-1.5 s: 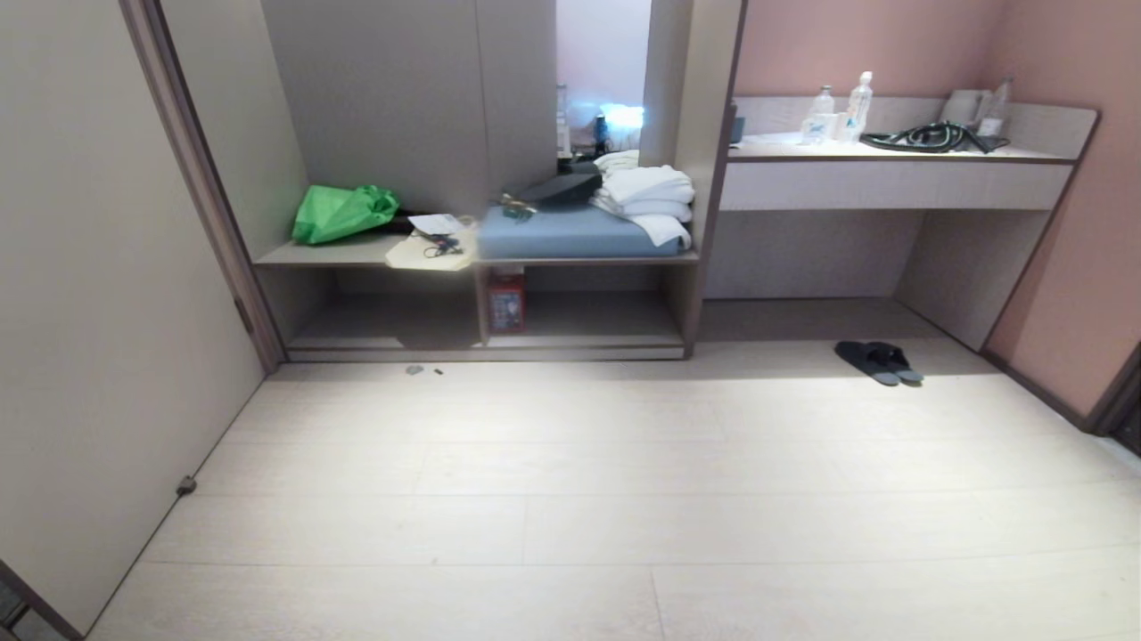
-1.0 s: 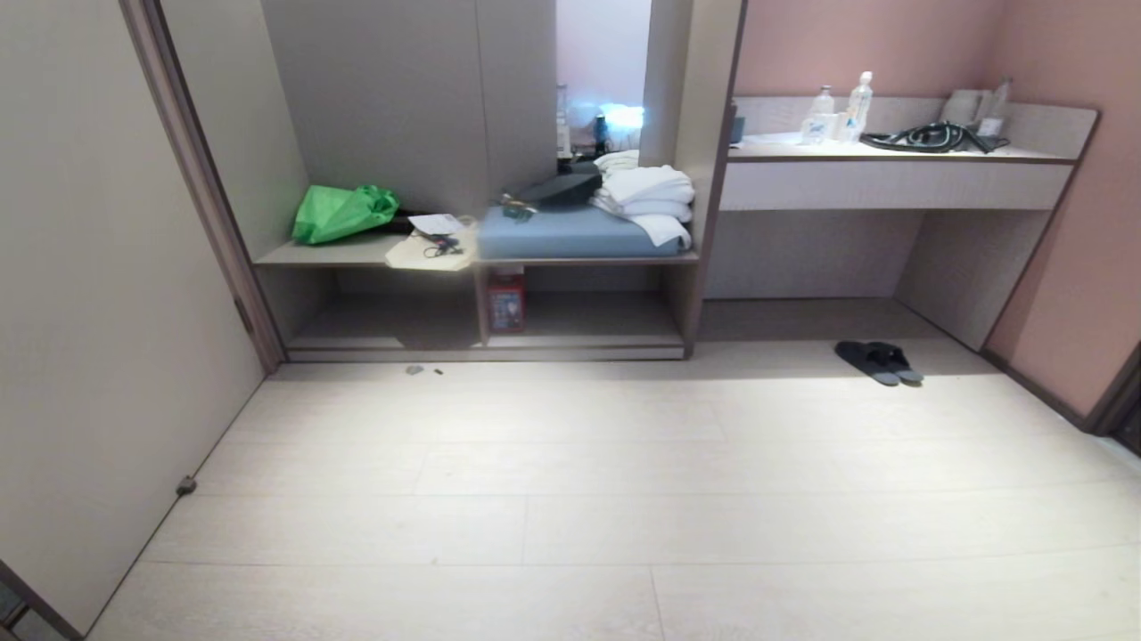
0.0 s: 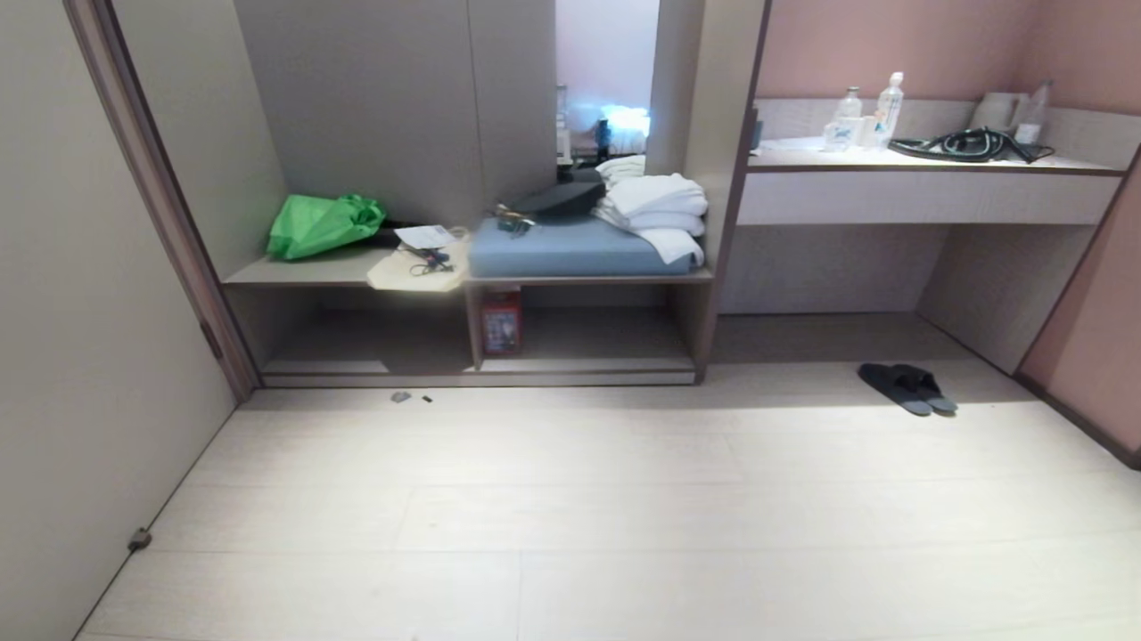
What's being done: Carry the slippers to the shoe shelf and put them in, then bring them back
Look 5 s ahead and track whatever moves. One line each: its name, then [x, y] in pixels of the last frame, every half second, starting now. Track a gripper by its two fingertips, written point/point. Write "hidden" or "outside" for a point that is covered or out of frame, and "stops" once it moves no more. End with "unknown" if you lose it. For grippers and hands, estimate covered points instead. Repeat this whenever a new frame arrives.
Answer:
dark gray slipper: [895, 388] [915, 408] [936, 428] [957, 449] [984, 475] [1011, 500] [1041, 532] [1077, 569] [1076, 578] [1065, 579] [1055, 580]
dark gray slipper: [925, 390] [947, 409] [969, 428] [992, 449] [1020, 475] [1048, 500] [1080, 532] [1113, 566] [1112, 575] [1103, 577] [1094, 578]

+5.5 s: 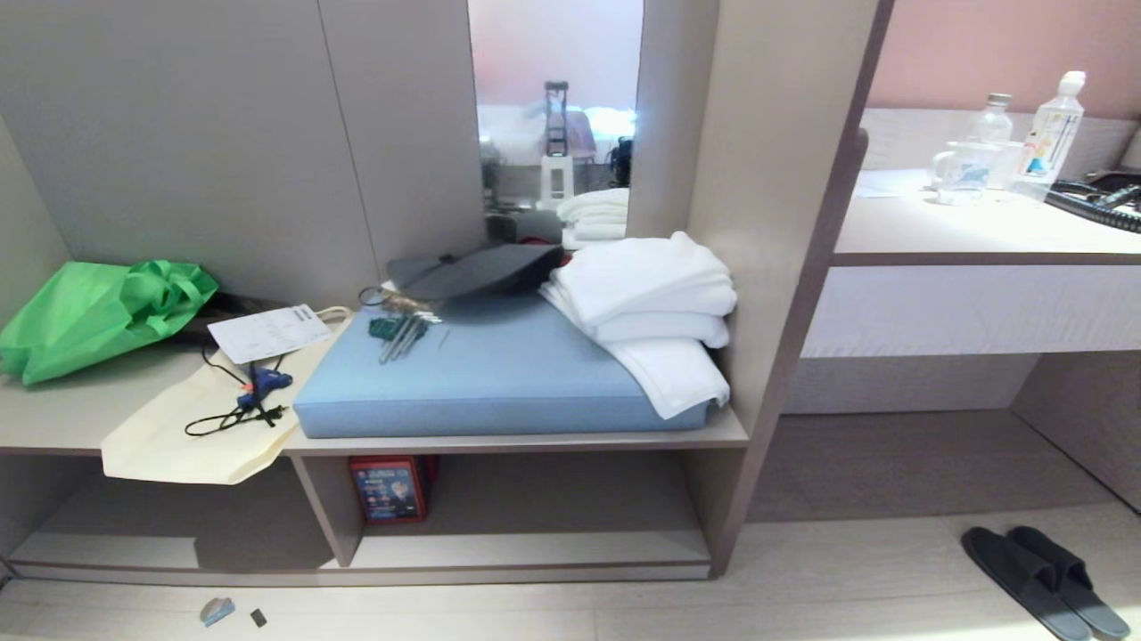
dark gray slipper: [1025, 584] [987, 590] [949, 595] [906, 599] [863, 602] [821, 605] [777, 607] [736, 609] [736, 609] [736, 596] [739, 571]
dark gray slipper: [1066, 584] [1033, 586] [995, 593] [956, 598] [916, 601] [873, 607] [830, 609] [790, 611] [790, 611] [790, 600] [795, 577]

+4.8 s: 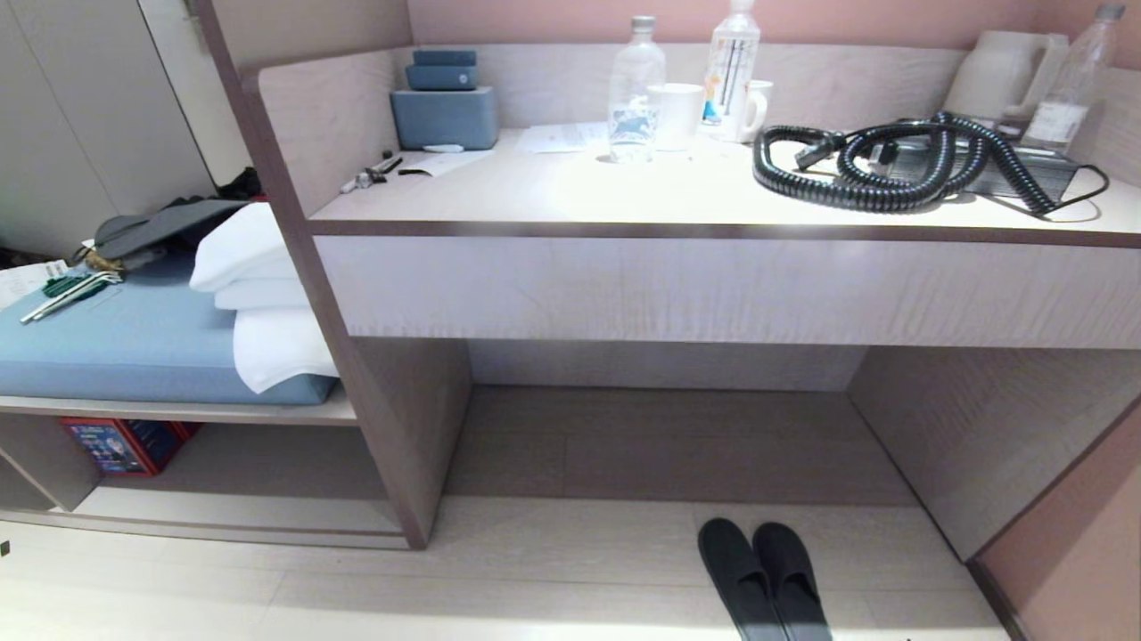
dark gray slipper: [738, 580] [741, 558] [745, 535] [751, 512] [757, 488] [764, 465] [774, 443] [787, 420] [799, 403] [806, 395] [806, 394]
dark gray slipper: [793, 586] [797, 563] [800, 541] [807, 517] [815, 494] [823, 470] [836, 448] [853, 427] [868, 410] [877, 402] [877, 401]

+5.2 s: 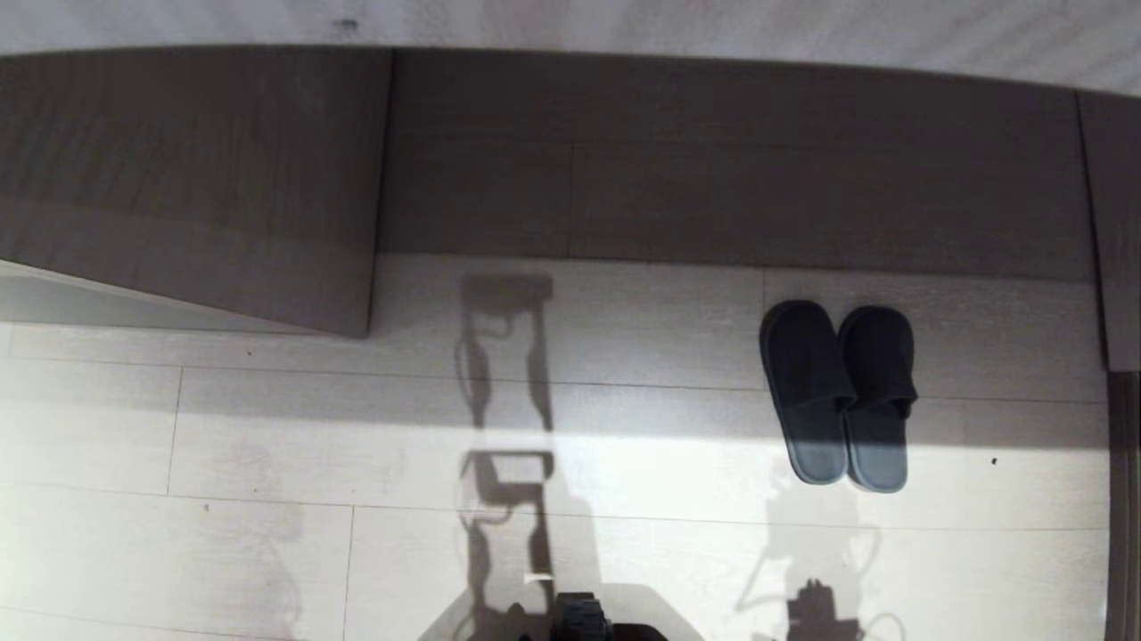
dark gray slipper: [806, 392] [803, 328] [805, 299] [810, 287] [834, 259] [875, 222] [910, 194] [922, 187] stops
dark gray slipper: [877, 399] [873, 335] [875, 306] [880, 294] [910, 268] [957, 235] [996, 208] [1007, 201] stops
robot's right gripper: outside outside outside outside outside outside outside outside outside [983, 363]/[1041, 360] [922, 287]/[1002, 294]

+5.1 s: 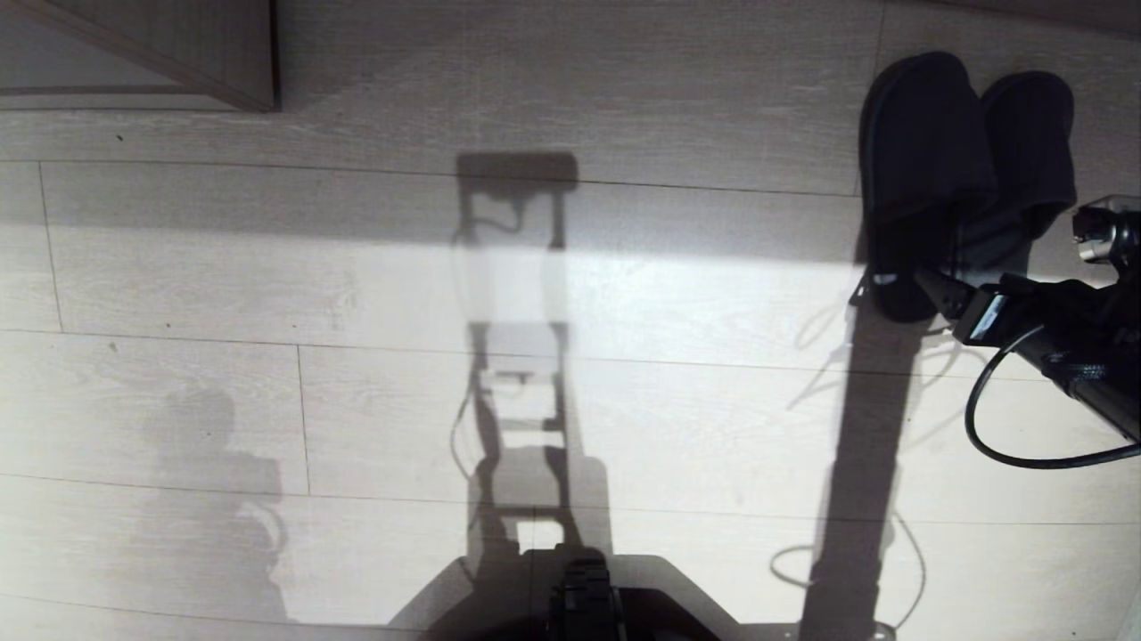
dark gray slipper: [922, 187] [922, 187] [922, 187] [922, 182] [924, 168] [925, 159] [920, 164] [964, 204] [1025, 257] [1088, 338] [1135, 507]
dark gray slipper: [1007, 201] [1007, 201] [1007, 201] [1008, 199] [1008, 195] [1004, 190] [1016, 166] [1054, 177] [1101, 202] [1139, 223] hidden
robot's right gripper: [924, 275]/[1007, 281] [915, 242]/[1007, 248] [936, 227]/[1035, 232] [920, 199]/[1009, 207] [918, 159]/[991, 169] [920, 163]/[957, 167] [949, 142]/[952, 142] [981, 140]/[984, 141] [1049, 149]/[1053, 149] [1139, 295]/outside outside

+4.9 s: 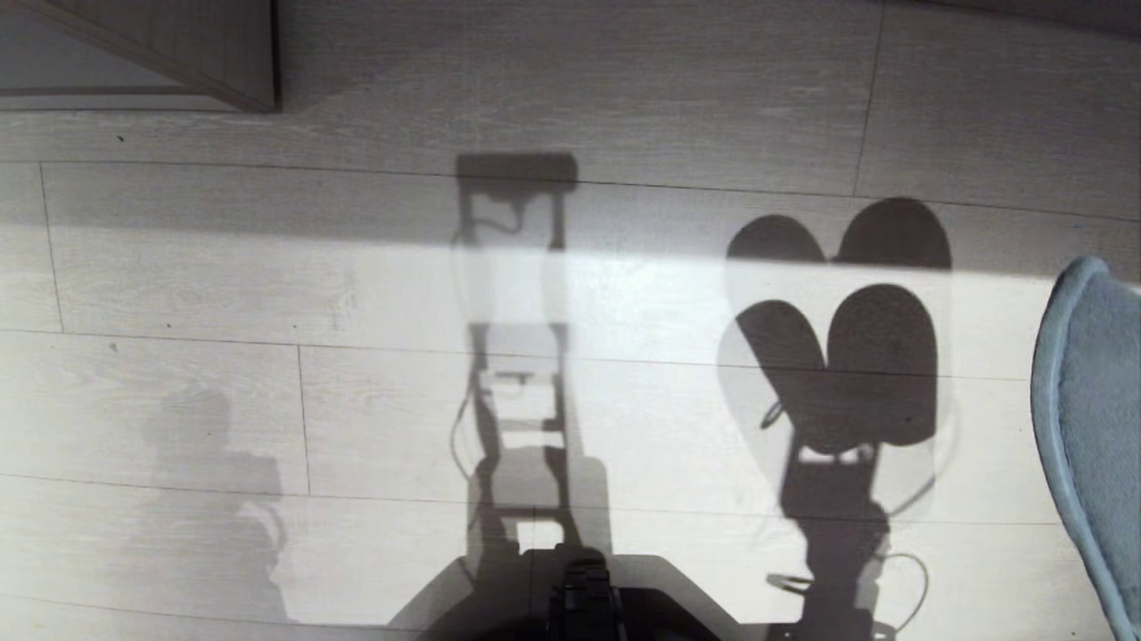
dark gray slipper: [1134, 481] [1139, 578] [1128, 608] [1111, 626] [1100, 636] stops

